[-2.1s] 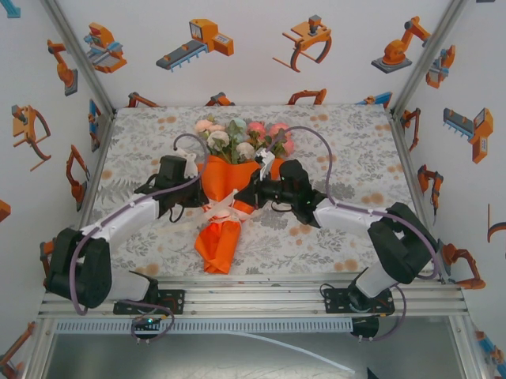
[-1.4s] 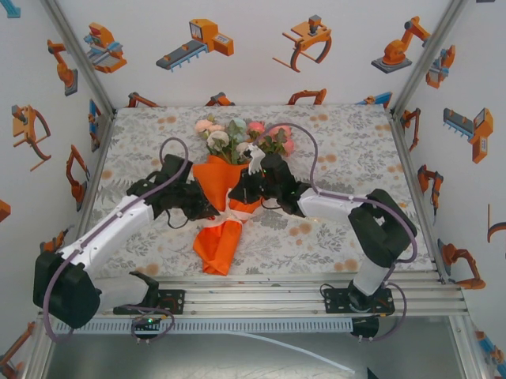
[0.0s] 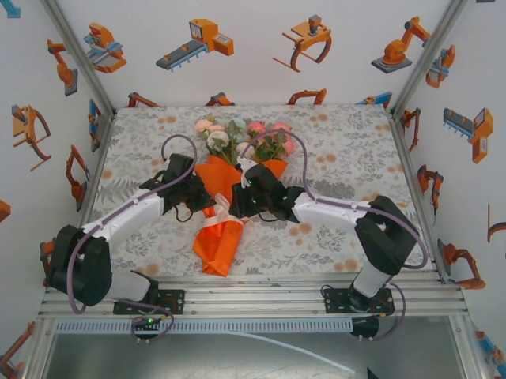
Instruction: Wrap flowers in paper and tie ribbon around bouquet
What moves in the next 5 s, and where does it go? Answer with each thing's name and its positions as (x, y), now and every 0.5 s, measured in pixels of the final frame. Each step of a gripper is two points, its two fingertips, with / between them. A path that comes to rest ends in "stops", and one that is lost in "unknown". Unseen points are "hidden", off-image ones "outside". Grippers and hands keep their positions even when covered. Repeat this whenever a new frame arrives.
robot's right gripper: (229, 199)/(236, 197) (232, 201)/(239, 199) (228, 198)/(233, 197) (226, 196)/(232, 195) (225, 194)/(228, 193) (228, 196)/(231, 195) (216, 200)/(220, 198) (220, 207)/(226, 204) (227, 207)/(234, 203) (226, 206)/(231, 203) (227, 209)/(230, 208)

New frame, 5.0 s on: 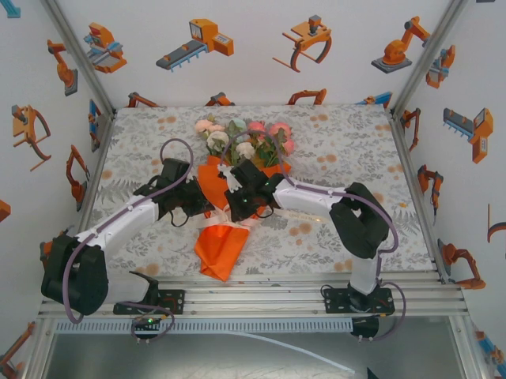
robot's left gripper: (207, 197)/(207, 197) (209, 201)/(209, 201) (211, 202)/(211, 202) (201, 195)/(201, 195) (208, 191)/(208, 191) (206, 196)/(206, 196) (205, 193)/(205, 193) (214, 186)/(214, 186) (217, 186)/(217, 186) stops
robot's right gripper: (227, 209)/(230, 208) (227, 200)/(227, 200) (232, 198)/(232, 198) (231, 196)/(231, 196) (230, 194)/(230, 194) (234, 194)/(239, 192) (219, 209)/(227, 201) (203, 209)/(211, 202) (210, 200)/(221, 195) (206, 202)/(218, 196) (211, 199)/(217, 197)

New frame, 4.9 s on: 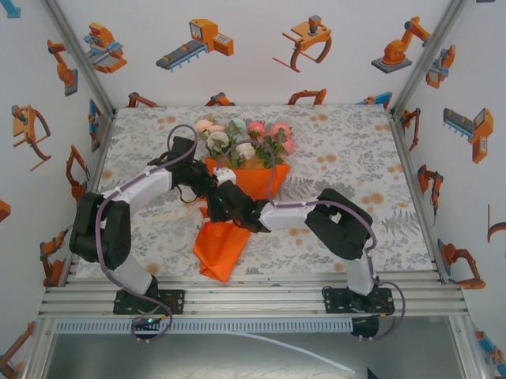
robot's left gripper: (218, 184)/(218, 184) (217, 183)/(217, 183) (212, 183)/(212, 183) (210, 183)/(210, 183) (211, 177)/(211, 177) (212, 177)/(212, 177) (191, 170)/(197, 165) (204, 192)/(218, 186) (182, 186)/(199, 178) (193, 197)/(201, 188) (198, 197)/(199, 195)
robot's right gripper: (208, 201)/(220, 197) (214, 200)/(214, 200) (219, 190)/(219, 190) (235, 178)/(235, 178) (196, 200)/(204, 194) (205, 197)/(211, 193) (221, 194)/(236, 185) (236, 217)/(246, 209) (226, 207)/(240, 198) (215, 198)/(221, 196) (218, 193)/(218, 193)

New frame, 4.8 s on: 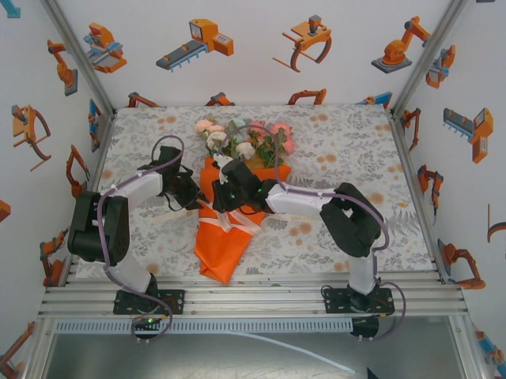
flower bouquet in orange paper: (236, 185) (236, 185) (236, 183) (236, 181) (236, 179) (238, 177) (239, 174) stops
robot's left gripper: (196, 199)/(201, 193) (183, 191)/(183, 191) (152, 217)/(152, 217) (161, 205)/(161, 205) (158, 205)/(158, 205) (140, 212)/(140, 212) (144, 207)/(149, 194) (183, 185)/(202, 193) (204, 197)/(220, 215) (209, 201)/(209, 201) (194, 201)/(194, 201)
robot's right gripper: (211, 196)/(218, 193) (256, 183)/(256, 183) (343, 212)/(343, 212) (283, 204)/(302, 202) (241, 216)/(242, 215) (279, 210)/(279, 210) (261, 200)/(268, 200) (262, 214)/(275, 206) (260, 214)/(260, 214) (270, 208)/(270, 208) (293, 213)/(293, 213)

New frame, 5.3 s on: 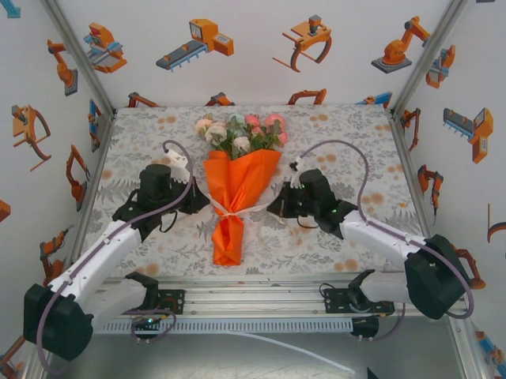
cream ribbon: (232, 212) (232, 211) (231, 213) (233, 216) (232, 215) (226, 217) (224, 217) (222, 217) (221, 216) (221, 214) (221, 209)
robot's left gripper: (207, 188)/(207, 188) (217, 182)/(220, 183) (216, 180)/(219, 181) (208, 175)/(217, 178) (198, 184)/(212, 189) (210, 179)/(214, 181) (209, 178)/(209, 178) (210, 178)/(210, 178) (211, 178)/(211, 178) (210, 179)/(210, 179) (206, 188)/(206, 188)
robot's right gripper: (271, 196)/(271, 196) (239, 181)/(240, 181) (228, 184)/(240, 178) (218, 183)/(218, 183) (218, 182)/(218, 182) (215, 182)/(217, 181) (259, 187)/(275, 184) (273, 202)/(294, 207) (280, 208)/(289, 213) (278, 197)/(278, 197) (202, 168)/(202, 168)

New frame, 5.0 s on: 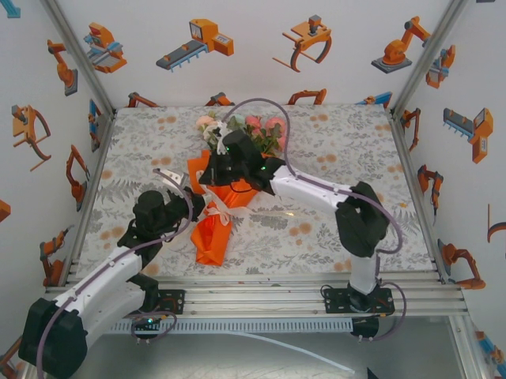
robot's left gripper: (206, 188)/(206, 188) (203, 189)/(203, 189) (205, 185)/(205, 185) (208, 183)/(208, 183) (177, 180)/(191, 178) (188, 198)/(199, 193) (191, 192)/(194, 191) (181, 198)/(184, 196) (203, 197)/(203, 197) (210, 198)/(210, 198) (209, 195)/(209, 195)
robot's right gripper: (201, 168)/(201, 168) (201, 177)/(209, 176) (208, 179)/(218, 178) (208, 178)/(210, 178) (216, 176)/(216, 176) (215, 178)/(215, 178) (218, 180)/(218, 180) (222, 179)/(222, 179) (215, 168)/(215, 168) (212, 167)/(216, 168) (223, 180)/(231, 179)

